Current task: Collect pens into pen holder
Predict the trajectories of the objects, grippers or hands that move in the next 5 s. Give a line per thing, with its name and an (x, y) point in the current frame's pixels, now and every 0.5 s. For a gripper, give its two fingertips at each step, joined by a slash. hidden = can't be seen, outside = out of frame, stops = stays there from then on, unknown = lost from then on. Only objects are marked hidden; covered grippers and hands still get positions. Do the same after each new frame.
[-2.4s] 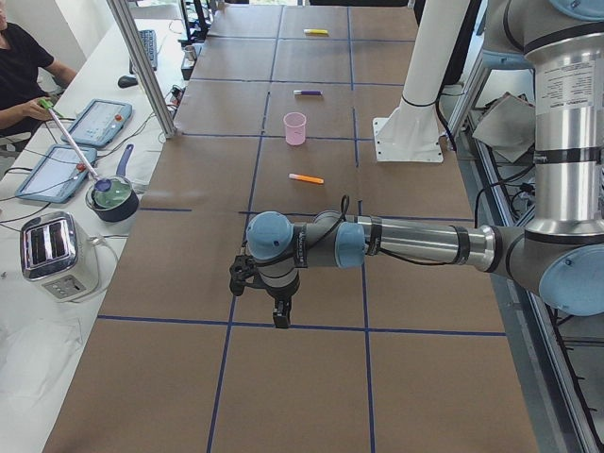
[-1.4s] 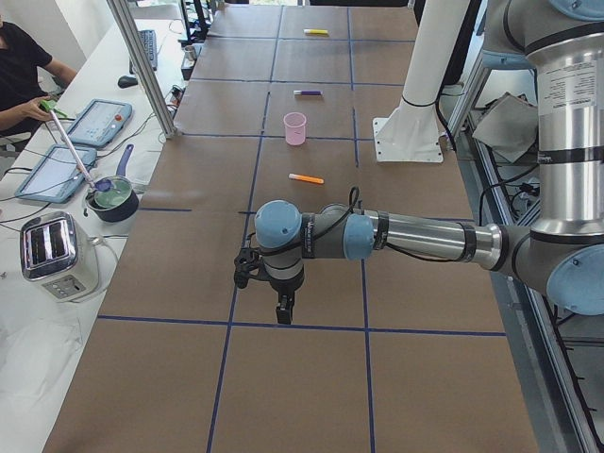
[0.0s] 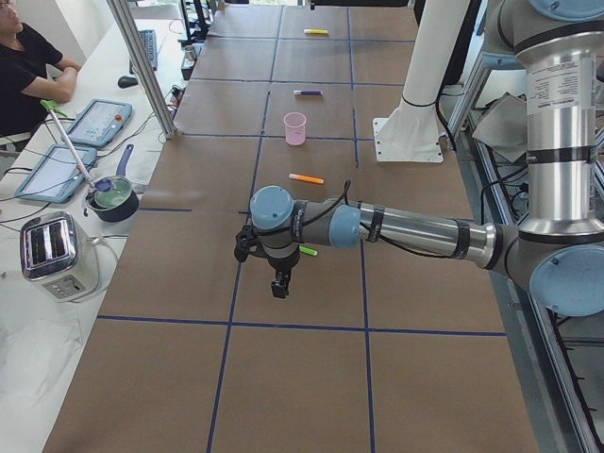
green pen: (298, 247) (298, 247) (298, 247) (298, 247) (298, 247) (295, 229) (288, 196) (282, 163) (281, 136) (287, 115) (292, 111)
robot's left gripper: (285, 292)/(293, 261) (297, 264)/(304, 238) (301, 253)/(308, 232) (298, 252)/(305, 232) (297, 253)/(304, 237) (295, 251)/(300, 241) (292, 242)/(294, 238) (281, 187)/(284, 184) (276, 121)/(278, 118) (288, 104)/(290, 102) (289, 108)/(291, 105)

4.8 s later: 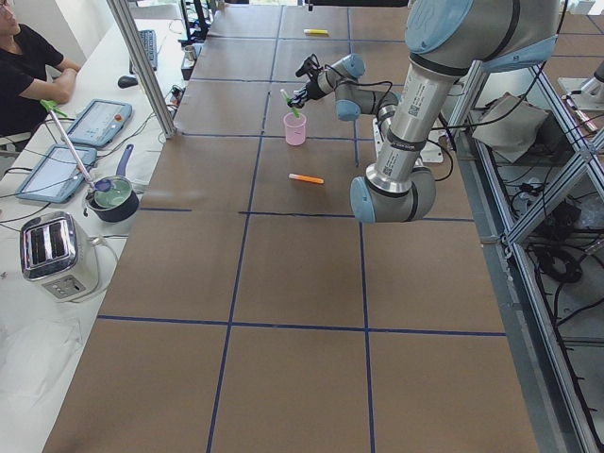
green pen: (291, 104) (293, 120) (294, 126) (294, 127) hidden hidden hidden hidden hidden hidden hidden
yellow pen: (316, 32) (316, 32) (316, 32) (316, 32) (316, 32) (316, 32) (316, 32) (315, 32) (309, 32) (303, 33) (296, 40)
robot's left gripper: (289, 106)/(291, 103) (290, 109)/(292, 106) (287, 114)/(294, 100) (282, 125)/(291, 111) (279, 147)/(289, 131) (280, 167)/(292, 151) stops
robot's right gripper: (311, 12)/(307, 5) (311, 12)/(307, 5) (312, 14)/(308, 7) (308, 22)/(306, 15) (310, 28)/(310, 20) (313, 32)/(313, 25) (315, 35)/(316, 28) (316, 36)/(316, 30) (314, 34)/(314, 33) (304, 32)/(304, 31) (297, 39)/(296, 38)

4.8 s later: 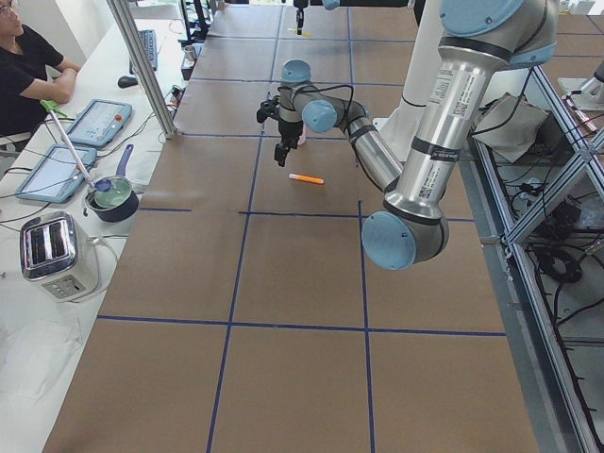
yellow pen: (300, 33) (290, 49) hidden hidden hidden hidden hidden hidden hidden hidden hidden
robot's left gripper: (282, 166)/(293, 150) (282, 170)/(294, 154) (278, 181)/(292, 165) (273, 199)/(286, 183) (273, 201)/(285, 184) (272, 200)/(285, 183) (273, 200)/(285, 183) (284, 186)/(293, 168) (297, 179)/(306, 163) (296, 185)/(304, 170) (298, 184)/(304, 173)
robot's right gripper: (300, 36)/(299, 35) (291, 47)/(291, 47) (282, 76)/(282, 76) (285, 96)/(286, 95) (286, 102)/(286, 101) (286, 105)/(287, 101) (290, 100)/(291, 95) (285, 87)/(287, 82) (287, 65)/(289, 60) (290, 54)/(292, 49) (291, 53)/(292, 49)

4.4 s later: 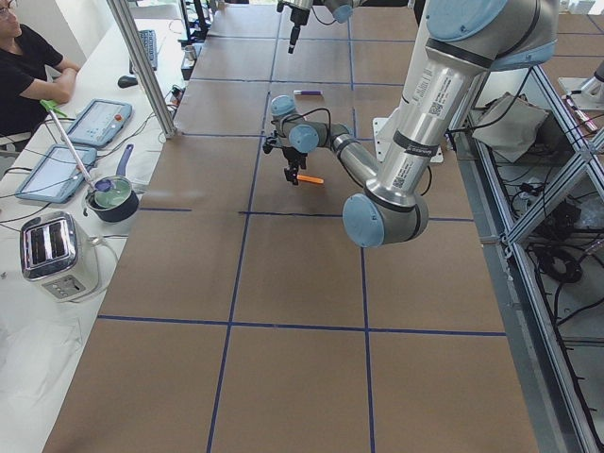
orange pen: (306, 178) (306, 178) (306, 178) (304, 173) (296, 153) (291, 133) (291, 115) (292, 112) (293, 123) (294, 129) hidden
robot's left gripper: (296, 185)/(304, 170) (297, 185)/(304, 173) (303, 184)/(308, 174) (305, 182)/(307, 179) (302, 170)/(304, 167) (288, 133)/(290, 129) (290, 109)/(291, 105) (288, 112)/(289, 109) (286, 124)/(291, 111) (278, 140)/(288, 125) (270, 172)/(282, 156)
robot's right gripper: (290, 54)/(292, 49) (291, 53)/(292, 48) (291, 53)/(292, 49) (291, 53)/(292, 49) (291, 53)/(292, 49) (291, 53)/(292, 48) (291, 53)/(292, 48) (291, 52)/(292, 48) (292, 55)/(294, 50) (302, 69)/(304, 62) (306, 85)/(309, 75)

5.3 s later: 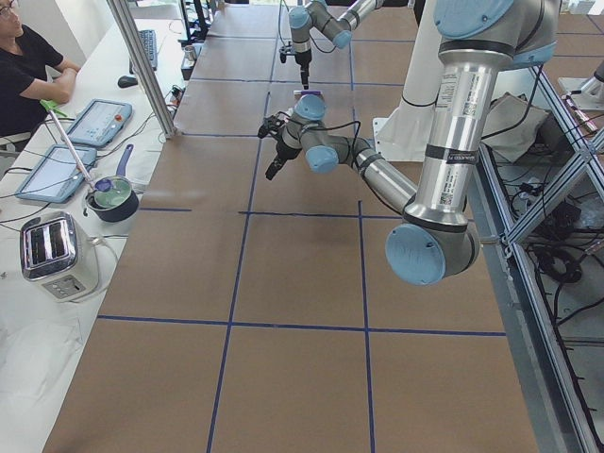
purple pen: (308, 93) (308, 93) (308, 93) (307, 92) (304, 88) (301, 84) (298, 87) (294, 91) (290, 95) (288, 104) (288, 114)
robot's right gripper: (306, 89)/(307, 78) (303, 95)/(303, 83) (304, 97)/(304, 85) (305, 98)/(305, 87) (307, 95)/(307, 93) (302, 89)/(302, 87) (289, 85)/(290, 83) (288, 92)/(289, 91) (288, 96)/(289, 95) (285, 102)/(286, 101) (286, 105)/(289, 100)

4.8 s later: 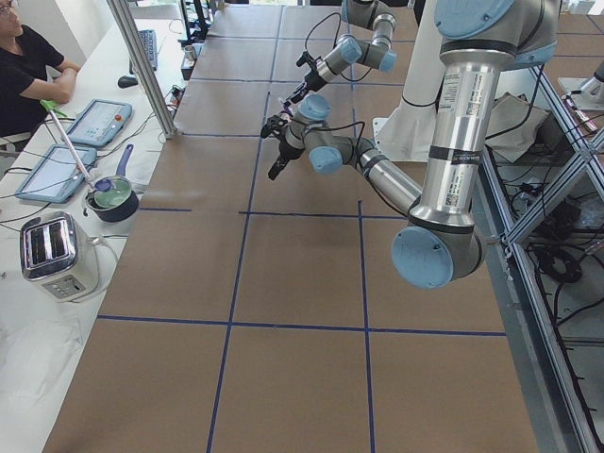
purple pen: (287, 110) (290, 118) (293, 125) stops
robot's left gripper: (271, 178)/(284, 162) (272, 179)/(284, 163) (271, 199)/(286, 185) (260, 240)/(276, 223) (252, 286)/(264, 260) (254, 315)/(264, 283) (254, 314)/(264, 281) (257, 322)/(266, 290) (260, 324)/(270, 292) (266, 318)/(274, 285) (273, 322)/(280, 289)
robot's right gripper: (285, 104)/(287, 101) (288, 104)/(292, 96) (288, 97)/(292, 88) (285, 74)/(287, 65) (287, 45)/(288, 37) (296, 21)/(294, 13) (300, 18)/(299, 11) (302, 17)/(301, 11) stops

